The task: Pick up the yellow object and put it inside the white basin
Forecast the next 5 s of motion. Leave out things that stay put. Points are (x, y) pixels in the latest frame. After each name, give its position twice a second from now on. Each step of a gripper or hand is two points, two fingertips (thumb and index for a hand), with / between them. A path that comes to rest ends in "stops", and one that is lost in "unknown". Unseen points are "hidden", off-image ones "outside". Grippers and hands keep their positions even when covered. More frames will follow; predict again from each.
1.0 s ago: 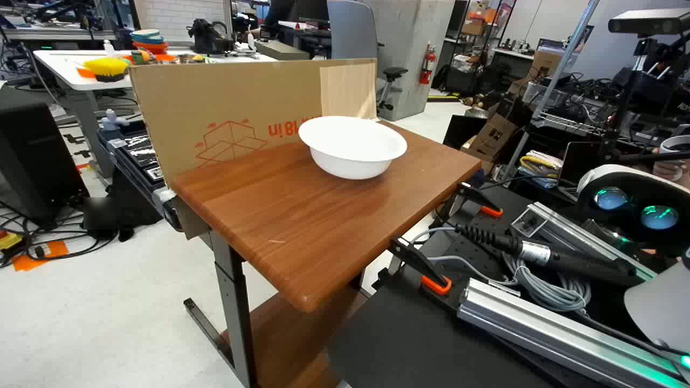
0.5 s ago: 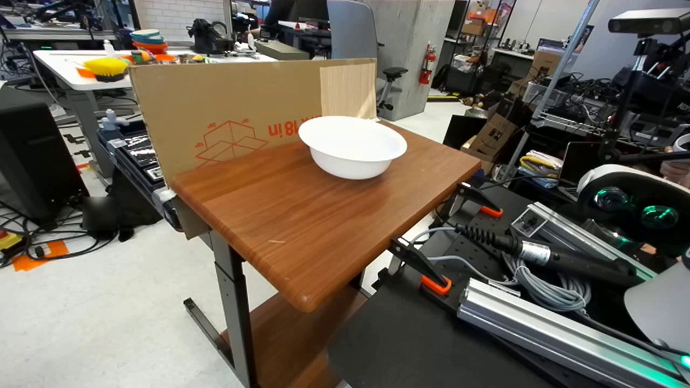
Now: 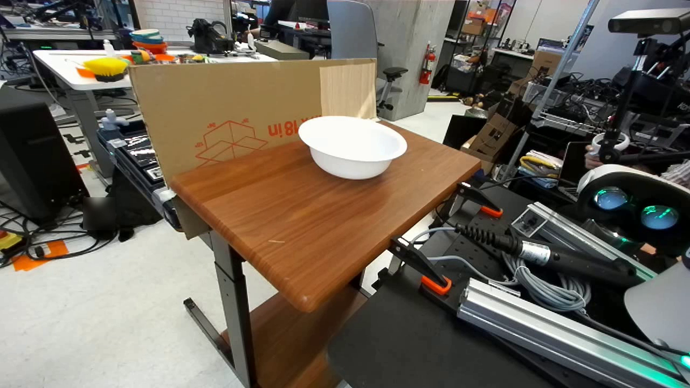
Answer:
human hand: (599, 149)/(588, 154) (591, 158)/(578, 161) (582, 167)/(569, 169) (575, 175)/(562, 176) (569, 184)/(558, 189) (554, 192)/(543, 196) outside outside outside outside outside
gripper: outside outside (374, 41)/(368, 38) (360, 44)/(353, 43) (384, 58)/(371, 57) (397, 77)/(383, 76) (380, 98)/(365, 97) (364, 114)/(347, 113) (350, 117)/(332, 118) (353, 120)/(334, 122) (362, 130)/(347, 132)

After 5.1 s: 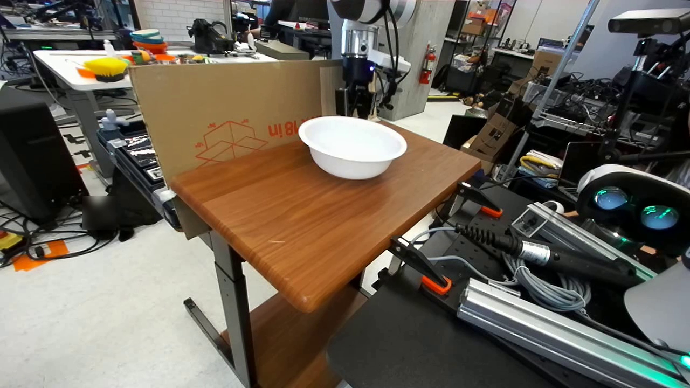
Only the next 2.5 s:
yellow toy corn: hidden hidden (329, 74) (344, 75) (366, 101) (380, 120)
gripper: (361, 131)/(348, 133) (356, 130)/(350, 131) (337, 87)/(332, 88) (352, 80)/(347, 81) (376, 110)/(371, 111) (392, 128)/(387, 129)

